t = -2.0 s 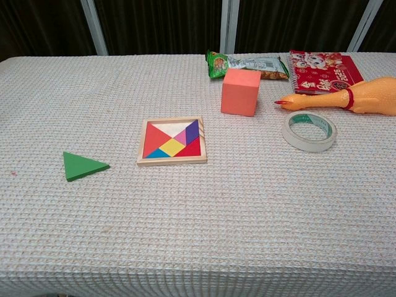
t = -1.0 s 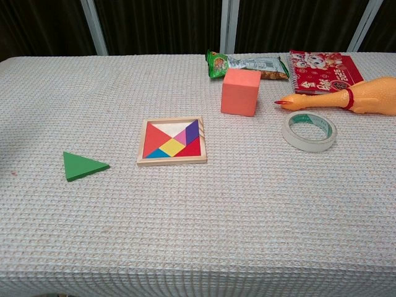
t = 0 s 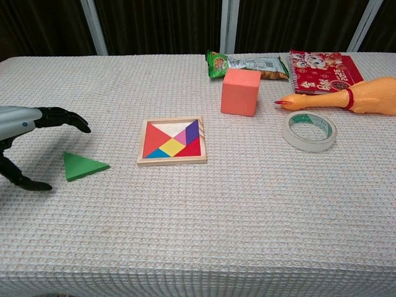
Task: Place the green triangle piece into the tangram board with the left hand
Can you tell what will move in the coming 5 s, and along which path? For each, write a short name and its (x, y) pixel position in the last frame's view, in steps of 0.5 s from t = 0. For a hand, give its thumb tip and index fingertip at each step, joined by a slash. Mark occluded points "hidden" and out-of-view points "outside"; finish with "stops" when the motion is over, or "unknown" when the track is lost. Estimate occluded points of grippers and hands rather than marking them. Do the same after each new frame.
green triangle piece: (81, 166) (81, 166) (81, 166) (81, 165) (82, 165) (82, 164) (85, 160) (98, 139) (115, 124) (138, 120) (151, 123)
five-fingered robot hand: (51, 188)/(90, 132) (66, 185)/(98, 141) (74, 184)/(100, 147) (72, 183)/(95, 150) (68, 182)/(91, 151) (68, 181)/(86, 154) (71, 176)/(88, 150) (85, 155)/(99, 130) (106, 138)/(114, 116) (132, 133)/(135, 112) (147, 136)/(148, 116)

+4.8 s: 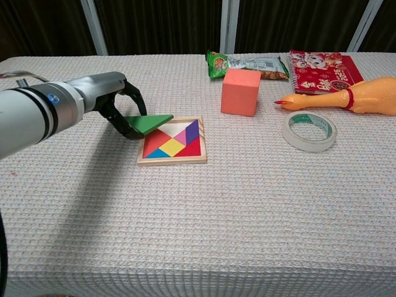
green triangle piece: (147, 123) (157, 123) (164, 123) (168, 123) (172, 124) (173, 124) (171, 122) (171, 122) (171, 122) (171, 122) (173, 125)
five-fingered robot hand: (144, 136)/(145, 116) (153, 136)/(152, 116) (161, 136)/(158, 117) (166, 136)/(163, 117) (171, 137)/(167, 118) (171, 136)/(169, 118) (168, 133)/(167, 114) (166, 128)/(163, 107) (153, 121)/(158, 102) (155, 128)/(162, 111) (158, 132)/(164, 117)

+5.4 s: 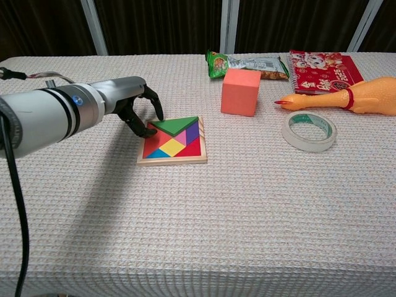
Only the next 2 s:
five-fingered robot hand: (157, 132)/(161, 119) (172, 126)/(178, 112) (187, 137)/(195, 123) (185, 141)/(192, 126) (177, 138)/(183, 125)

